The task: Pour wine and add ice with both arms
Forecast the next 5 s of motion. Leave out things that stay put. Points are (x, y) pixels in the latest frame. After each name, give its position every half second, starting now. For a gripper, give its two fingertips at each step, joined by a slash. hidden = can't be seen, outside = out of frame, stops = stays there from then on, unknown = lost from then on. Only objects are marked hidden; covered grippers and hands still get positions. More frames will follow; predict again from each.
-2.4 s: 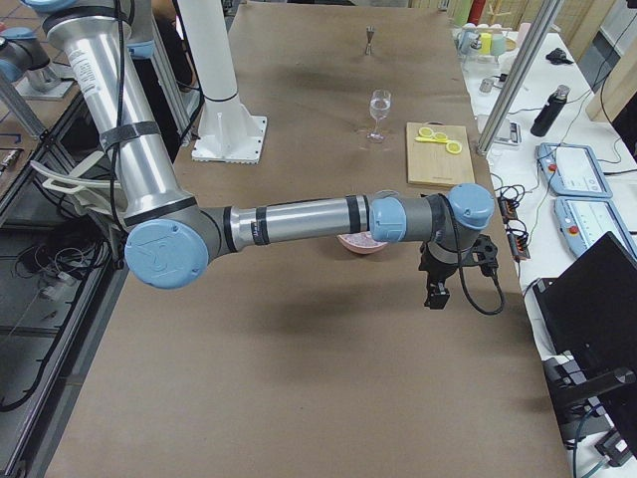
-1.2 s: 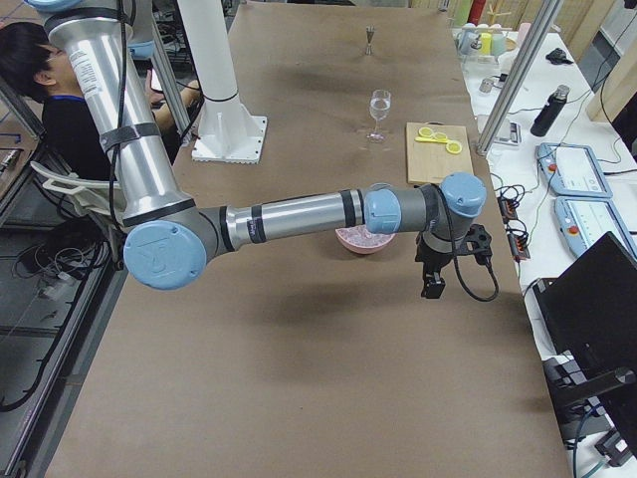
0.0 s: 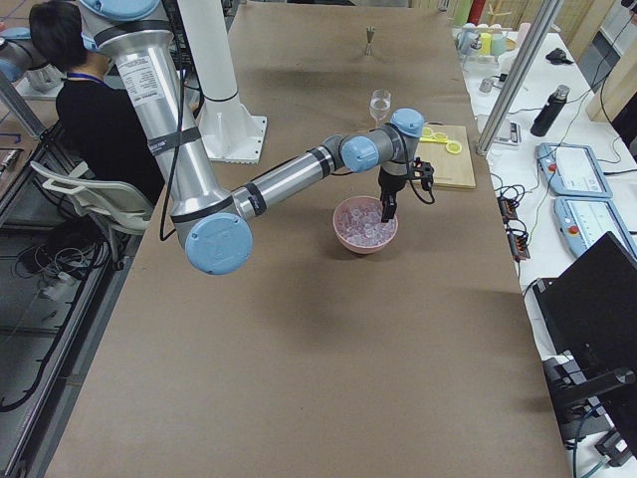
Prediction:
clear ice cube: (369, 224) (369, 224) (369, 224) (369, 224) (369, 224) (369, 224) (371, 218) (374, 205) (377, 193) (382, 189) (387, 187)
robot's left gripper: outside/(359, 2) (361, 4)/(362, 12) (365, 10)/(366, 18) (366, 16)/(367, 24) (369, 20)/(371, 29) (371, 27)/(373, 36) (371, 29)/(373, 38) (368, 32)/(371, 41) (368, 35)/(371, 43) (370, 38)/(373, 45) (372, 42)/(375, 48)
robot's right gripper: (383, 202)/(385, 221) (372, 209)/(373, 223) (362, 209)/(363, 222) (359, 212)/(360, 222) (363, 217)/(364, 227) (366, 219)/(367, 224) (368, 210)/(368, 216) (370, 187)/(370, 193) (376, 185)/(376, 191) (383, 180)/(383, 186) (386, 179)/(387, 185)

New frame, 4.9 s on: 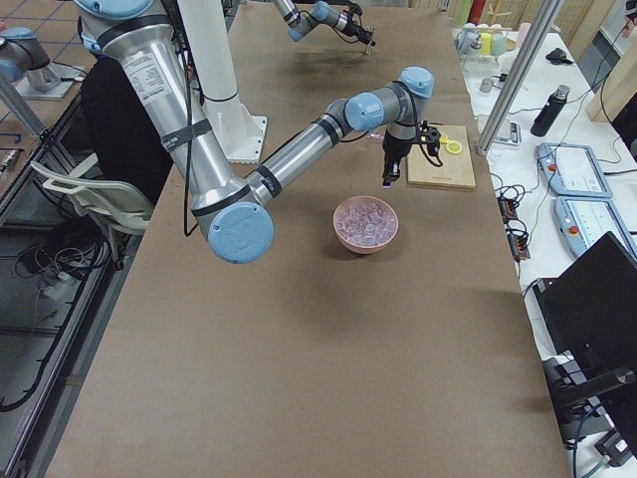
steel jigger: (369, 40) (369, 40) (369, 40) (369, 39) (369, 37) (368, 34) (368, 32) (371, 30) (376, 29) (379, 38) (382, 47)
clear ice cube: (386, 187) (388, 187) (389, 186) (389, 186) (392, 185) (395, 182) (399, 180) (400, 179) (401, 178) stops
robot's left gripper: (371, 40)/(374, 47) (372, 43)/(375, 48) (371, 43)/(374, 49) (373, 44)/(375, 47) (375, 43)/(376, 45) (375, 45)/(376, 47) (373, 39)/(373, 41) (374, 35)/(374, 37) (382, 36)/(382, 39) (387, 46)/(386, 49) (387, 55)/(387, 59)
robot's right gripper: (385, 179)/(386, 185) (387, 179)/(388, 185) (388, 178)/(388, 184) (388, 178)/(389, 184) (390, 177)/(390, 183) (395, 175)/(395, 181) (398, 172)/(398, 178) (400, 170)/(401, 176) (400, 170)/(401, 176) (401, 167)/(402, 174) (402, 165)/(403, 171)

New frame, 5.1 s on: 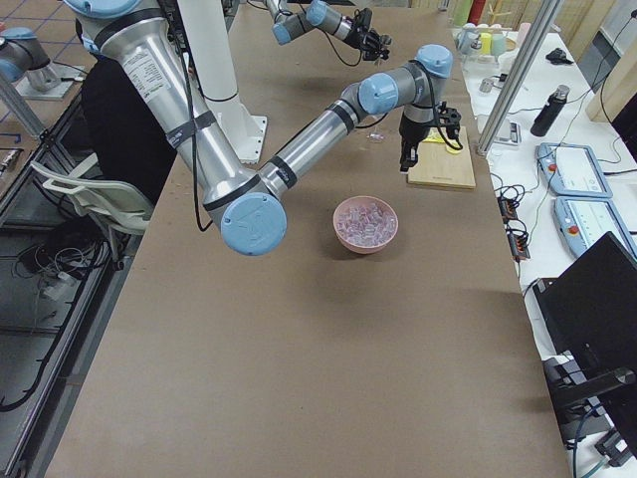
steel jigger: (382, 50) (381, 57) (380, 64) (379, 70) (380, 74) (380, 77) hidden hidden hidden hidden hidden
robot's left gripper: (388, 55)/(387, 60) (384, 61)/(383, 66) (383, 68)/(382, 72) (383, 73)/(383, 78) (386, 75)/(385, 81) (386, 77)/(385, 82) (386, 77)/(385, 82) (386, 74)/(385, 80) (382, 75)/(381, 80) stops

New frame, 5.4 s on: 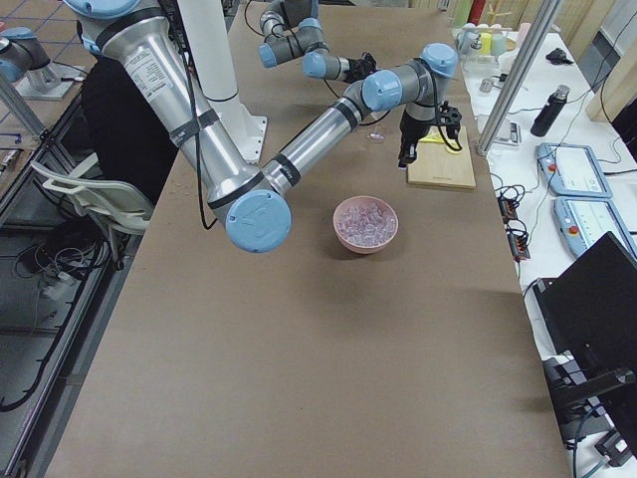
steel jigger: hidden hidden (381, 76) (390, 53) (397, 35) hidden hidden hidden hidden (374, 33) (374, 35)
clear ice cube: (401, 169) (402, 167) (402, 166) (398, 147) (393, 124) (386, 102) (382, 93) (379, 93) (378, 96) (379, 106) hidden
robot's left gripper: (380, 74)/(379, 79) (380, 73)/(379, 78) (383, 76)/(383, 82) (394, 61)/(394, 66) (407, 37)/(407, 41) (414, 23)/(414, 25) (406, 21)/(406, 24) (395, 23)/(395, 25) (389, 28)/(389, 30) (383, 37)/(383, 39) (380, 41)/(380, 44)
robot's right gripper: (401, 160)/(401, 166) (401, 159)/(401, 166) (401, 159)/(401, 165) (401, 142)/(401, 148) (392, 118)/(391, 123) (387, 95)/(385, 100) (383, 86)/(381, 90) (380, 89)/(379, 93) (382, 84)/(378, 95) (389, 83)/(384, 100) (404, 118)/(401, 137)

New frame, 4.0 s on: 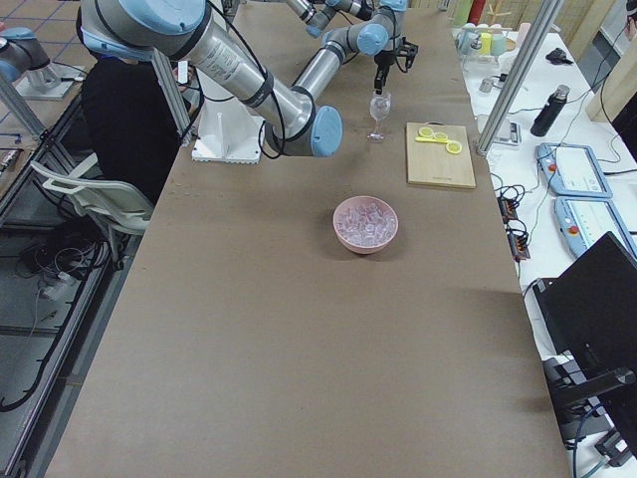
clear ice cube: (378, 96) (379, 106) hidden hidden hidden (379, 111) stops
robot's left gripper: (389, 28)/(389, 30) (383, 38)/(383, 40) (379, 41)/(380, 44) (378, 43)/(378, 45) (377, 44)/(377, 46) (377, 45)/(377, 47) (375, 41)/(375, 49) (371, 37)/(372, 47) (368, 39)/(368, 48) (367, 37)/(367, 46) (368, 33)/(369, 41)
robot's right gripper: (382, 84)/(378, 95) (390, 84)/(384, 101) (405, 119)/(402, 139) (422, 168)/(422, 191) (419, 221)/(421, 249) (398, 264)/(401, 297) (395, 274)/(399, 308) stops

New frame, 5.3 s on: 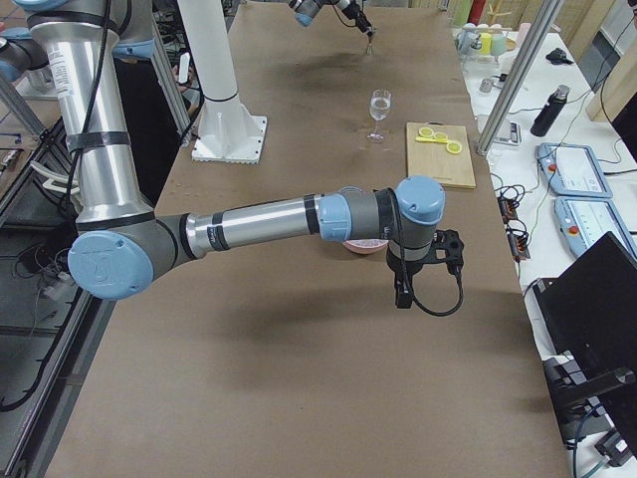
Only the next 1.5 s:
robot's left gripper: (370, 30)/(370, 38) (373, 22)/(373, 31) (376, 8)/(374, 19) outside/(370, 4)

